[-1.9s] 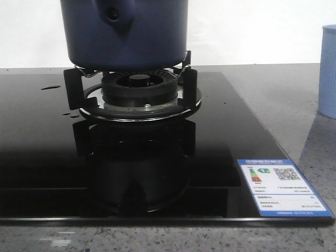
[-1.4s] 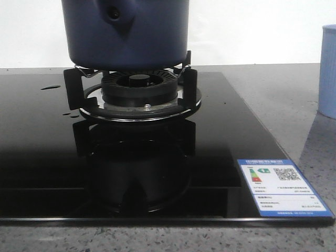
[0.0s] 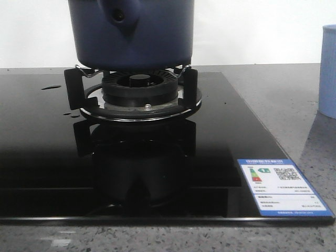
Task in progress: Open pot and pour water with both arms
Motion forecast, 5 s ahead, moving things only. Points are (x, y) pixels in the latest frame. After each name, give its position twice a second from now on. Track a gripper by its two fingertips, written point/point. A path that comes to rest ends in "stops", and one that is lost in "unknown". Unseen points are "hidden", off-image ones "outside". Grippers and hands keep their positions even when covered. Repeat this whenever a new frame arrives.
light blue cup: (328, 73) (328, 73) (328, 73) (327, 72) (327, 72) (323, 56) hidden hidden hidden hidden hidden
right gripper: outside outside outside outside (322, 48)/(329, 44) (318, 43)/(324, 38) outside outside outside outside outside

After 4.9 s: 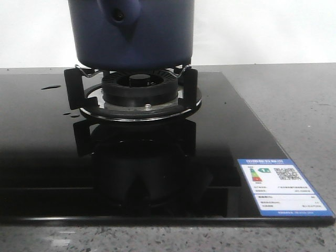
light blue cup: hidden hidden hidden hidden hidden hidden hidden (324, 3) (329, 45) (327, 66) (327, 67)

